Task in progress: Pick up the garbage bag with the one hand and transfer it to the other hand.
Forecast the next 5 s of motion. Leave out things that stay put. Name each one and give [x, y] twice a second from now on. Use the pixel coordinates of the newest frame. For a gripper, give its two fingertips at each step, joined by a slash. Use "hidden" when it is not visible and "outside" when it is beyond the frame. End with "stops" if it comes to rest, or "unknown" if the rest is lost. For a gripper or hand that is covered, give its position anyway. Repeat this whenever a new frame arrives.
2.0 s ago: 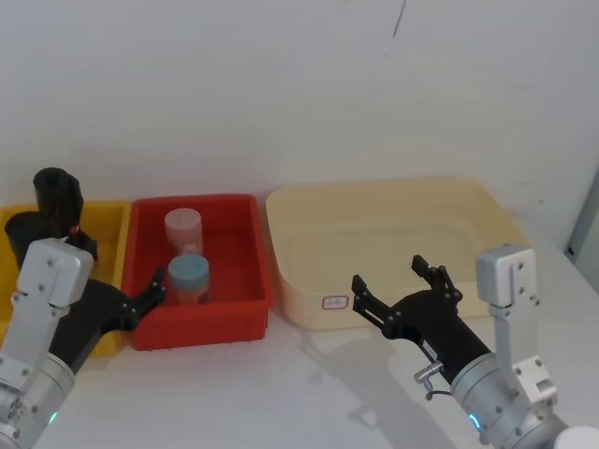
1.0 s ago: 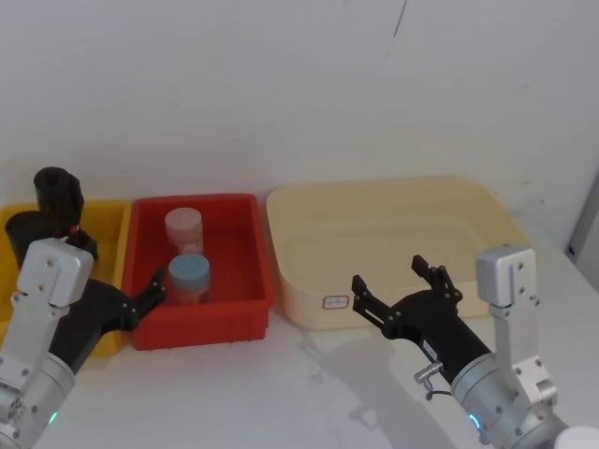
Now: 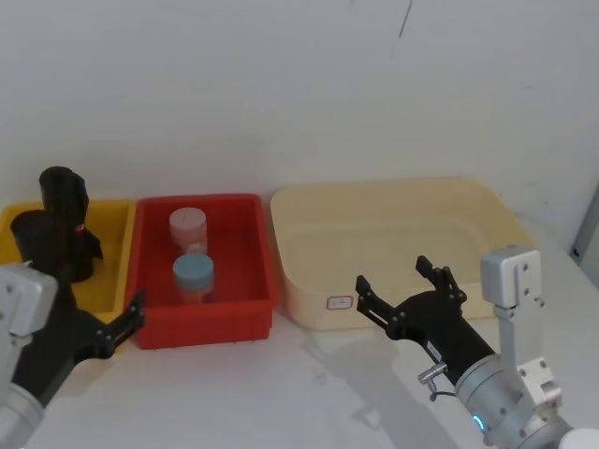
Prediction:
black garbage bag roll: [41, 266] [41, 266] [41, 266] [41, 266] [41, 266] [41, 266] [41, 266] [41, 266] [40, 268] [50, 231] [97, 195]
robot's left gripper: [75, 264]/[143, 291] [5, 270]/[77, 291] outside/[67, 281] outside/[62, 261] outside/[66, 259] [22, 246]/[85, 264] [20, 239]/[82, 257] [29, 239]/[68, 251] [33, 246]/[63, 257] [41, 200]/[72, 215] [91, 155]/[121, 174]
robot's right gripper: [356, 276]/[414, 255] [356, 276]/[414, 255] [356, 276]/[414, 255] [356, 276]/[414, 255] [356, 276]/[414, 255] [356, 276]/[414, 255] [356, 276]/[414, 255] [356, 276]/[414, 255] [351, 275]/[408, 254] [325, 267]/[379, 237] [281, 265]/[328, 220]

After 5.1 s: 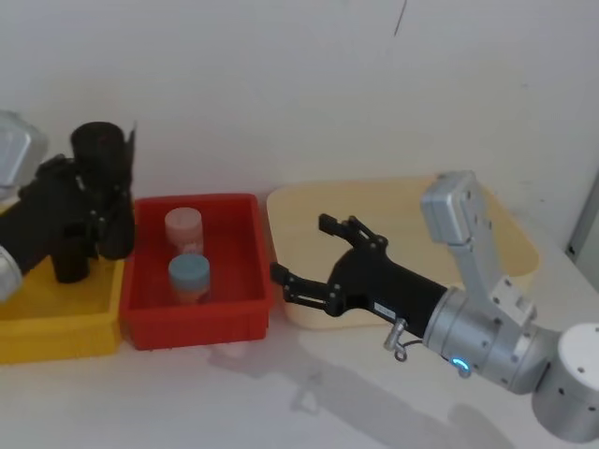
black garbage bag roll: [108, 189] [183, 196] [214, 205] [233, 203] [247, 205] [254, 211] [256, 215] [257, 215] [263, 205] [274, 185] [286, 164]
robot's left gripper: [105, 153]/[134, 172] [180, 161]/[207, 181] [211, 169]/[238, 190] [232, 164]/[258, 186] [245, 167]/[271, 189] [252, 175]/[277, 197] [253, 179]/[278, 200] [253, 179]/[279, 202] [242, 172]/[290, 213] [225, 172]/[279, 217] [183, 163]/[242, 205]
robot's right gripper: [272, 264]/[318, 216] [234, 268]/[277, 215] [228, 272]/[270, 220] [221, 278]/[262, 225] [217, 276]/[258, 224] [222, 269]/[264, 221] [227, 255]/[259, 222] [231, 248]/[256, 224] [231, 242]/[256, 219] [244, 213]/[270, 192] [263, 192]/[288, 173]

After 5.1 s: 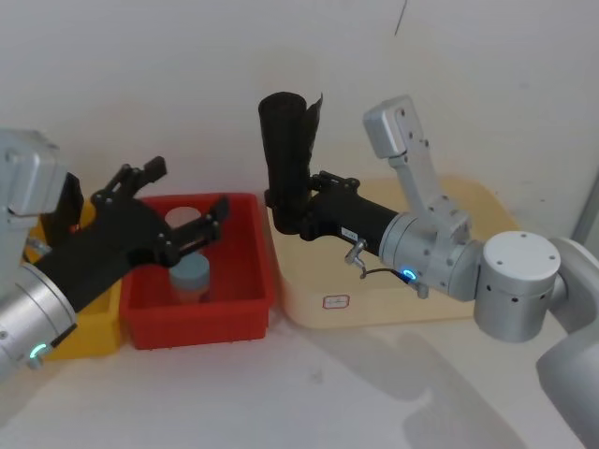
black garbage bag roll: [288, 160] [306, 190] [323, 220] [333, 239] stops
robot's left gripper: [173, 159]/[234, 201] [119, 157]/[187, 194] [93, 161]/[163, 196] [85, 162]/[156, 197] stops
robot's right gripper: [266, 191]/[292, 172] [297, 187]/[324, 168] [301, 191]/[346, 161] [304, 190]/[350, 160] [278, 200]/[321, 164] [219, 230]/[257, 185] [173, 249]/[211, 204] [153, 256]/[193, 213] [147, 266]/[185, 224] [148, 271]/[185, 229] [160, 283]/[195, 241]

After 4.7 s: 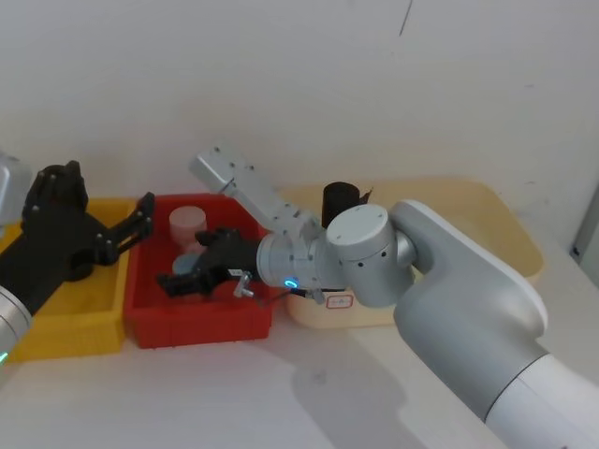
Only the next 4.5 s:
toothpick jar with blue lid: [190, 282] [190, 282] [195, 276] [200, 241] [232, 171] [266, 173] [318, 210] [366, 249] [364, 258] [361, 260]
robot's right gripper: [153, 278]/[189, 236] [163, 283]/[197, 244] [174, 271]/[198, 244] [178, 230]/[205, 206] [211, 148]/[240, 126] [251, 115]/[282, 92] [262, 129]/[303, 95] [258, 139]/[300, 102] [237, 171]/[282, 136] [219, 210]/[266, 172]

